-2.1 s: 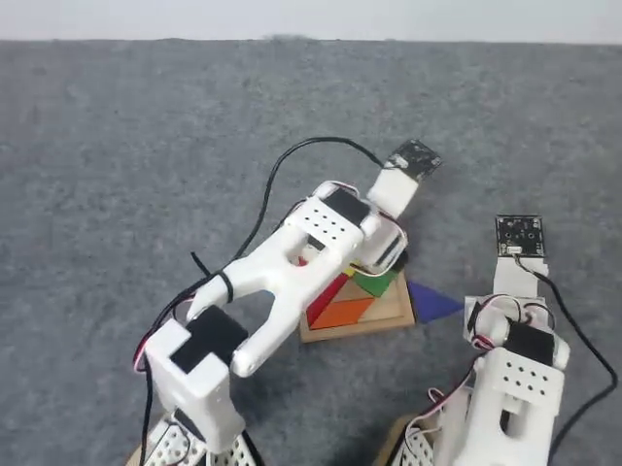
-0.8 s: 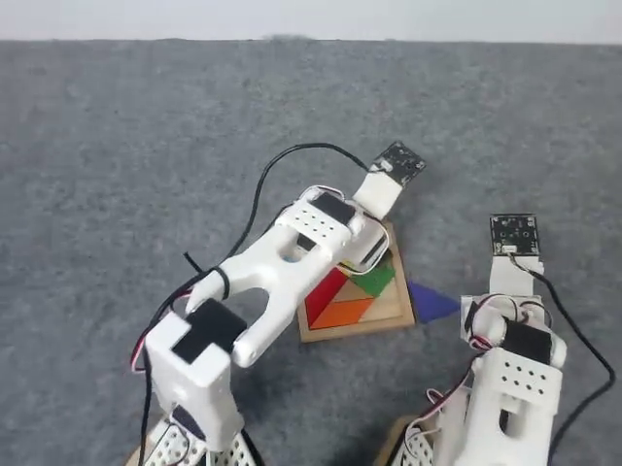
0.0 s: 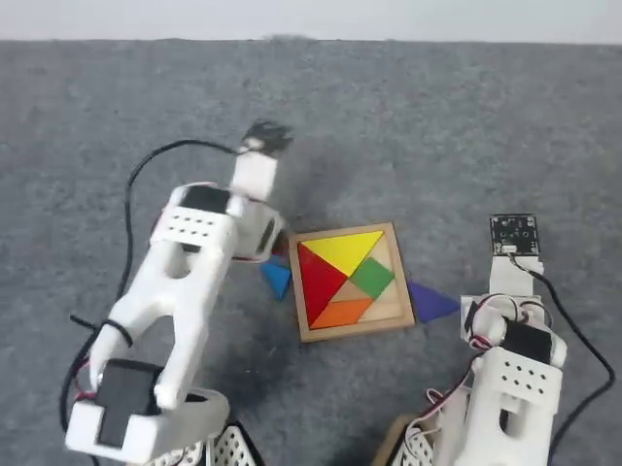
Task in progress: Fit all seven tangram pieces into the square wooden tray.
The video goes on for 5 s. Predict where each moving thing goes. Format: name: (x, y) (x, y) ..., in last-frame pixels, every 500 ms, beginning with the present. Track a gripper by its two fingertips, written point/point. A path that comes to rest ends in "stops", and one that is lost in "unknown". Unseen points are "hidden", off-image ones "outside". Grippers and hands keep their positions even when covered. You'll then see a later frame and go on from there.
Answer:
small blue triangle: (276, 279) (276, 279) hidden hidden hidden hidden (260, 262) hidden (385, 259) (383, 258) (369, 254)
left gripper: (256, 243)/(283, 250) (261, 270)/(286, 280) (265, 269)/(286, 279) (267, 261)/(286, 270) (263, 257)/(281, 265) (258, 254)/(276, 260) (284, 251)/(301, 256) (354, 249)/(371, 254) (379, 249)/(396, 253) (373, 246)/(391, 250) (359, 233)/(382, 237)

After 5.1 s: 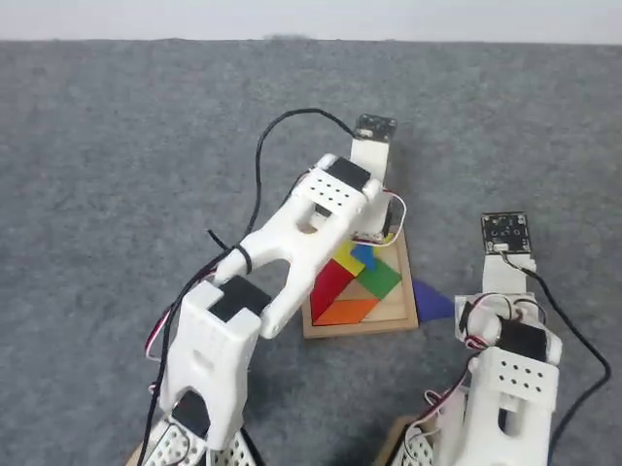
small blue triangle: (365, 253) (365, 252) (369, 256) (378, 256) (386, 256) stops
left gripper: (356, 230)/(380, 234) (325, 227)/(349, 235) (347, 253)/(369, 264) (357, 252)/(379, 265) (368, 249)/(389, 263) (376, 247)/(396, 262) (328, 251)/(350, 262) (207, 259)/(232, 261) (184, 261)/(210, 263) stops
right gripper: (472, 302)/(492, 301) (472, 302)/(492, 301) (472, 302)/(492, 301) (472, 302)/(492, 301) (472, 302)/(492, 301) (472, 302)/(492, 301) (463, 301)/(482, 298) (438, 299)/(459, 290) (428, 307)/(449, 291) (422, 312)/(445, 291) (421, 313)/(444, 290)

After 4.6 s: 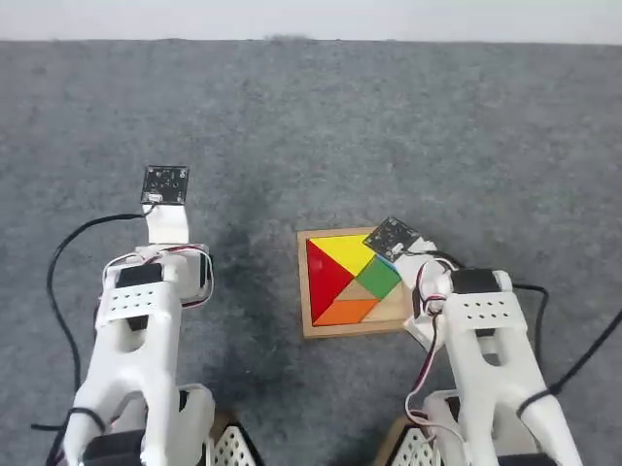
right gripper: (421, 313)/(444, 291) (421, 313)/(444, 290) (420, 318)/(443, 297) (437, 311)/(461, 290) (445, 296)/(468, 276) (411, 284)/(434, 263) (423, 293)/(446, 273) (441, 293)/(464, 273) (435, 300)/(459, 280) (439, 304)/(462, 284) (436, 299)/(460, 281)

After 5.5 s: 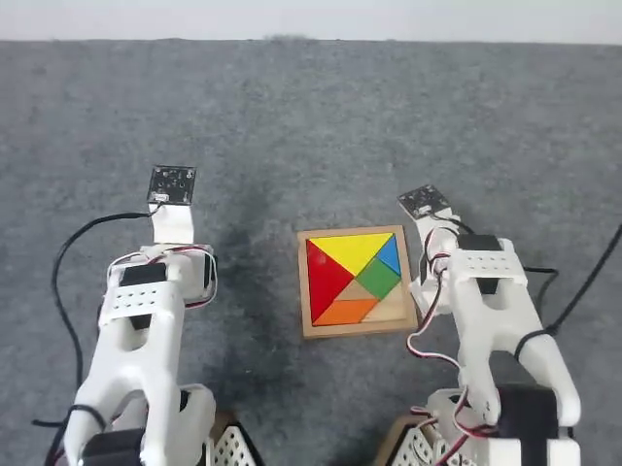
purple triangle: hidden hidden hidden (447, 289) hidden (441, 278) hidden hidden (391, 280) hidden hidden
right gripper: (431, 292)/(457, 276) (429, 294)/(454, 278) (432, 289)/(456, 273) (434, 280)/(460, 265) (391, 287)/(414, 267) (431, 282)/(454, 262) (431, 290)/(452, 270) (432, 287)/(451, 269) (406, 287)/(424, 269) (386, 293)/(392, 271) (387, 299)/(376, 279)

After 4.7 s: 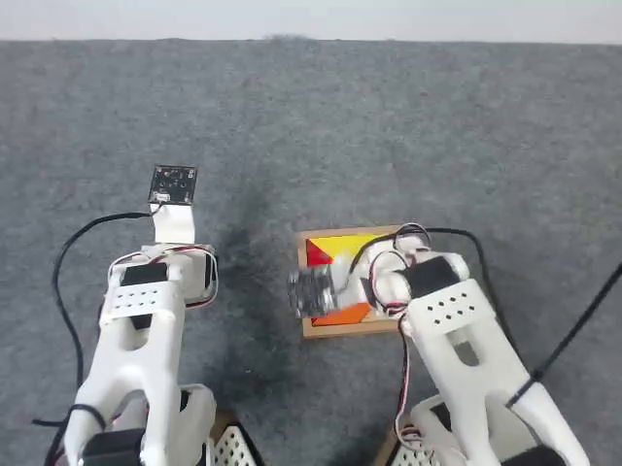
purple triangle: hidden hidden hidden hidden (379, 288) (379, 288) (384, 298) (390, 307) stops
left gripper: (189, 261)/(215, 264) (191, 261)/(217, 264) (192, 261)/(218, 264) (192, 261)/(219, 264) (192, 261)/(219, 264) (192, 261)/(219, 264) (192, 261)/(219, 264) (192, 261)/(218, 263) (189, 256)/(216, 258) (183, 246)/(210, 246) (203, 271)/(226, 273)
right gripper: (385, 295)/(383, 271) (388, 302)/(371, 285) (394, 291)/(375, 274) (396, 282)/(378, 254) (386, 277)/(395, 245) (382, 274)/(406, 250) (386, 287)/(408, 265) (400, 292)/(423, 273) (428, 281)/(454, 268) (450, 298)/(476, 291) (447, 310)/(470, 304)

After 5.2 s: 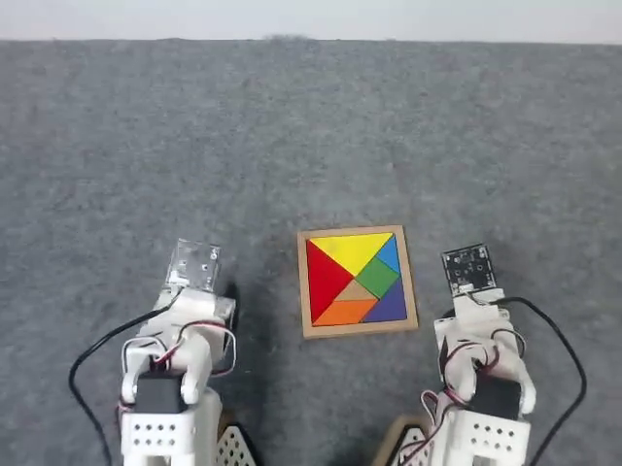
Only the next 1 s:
left gripper: (211, 281)/(232, 283) (216, 293)/(234, 296) (216, 293)/(234, 296)

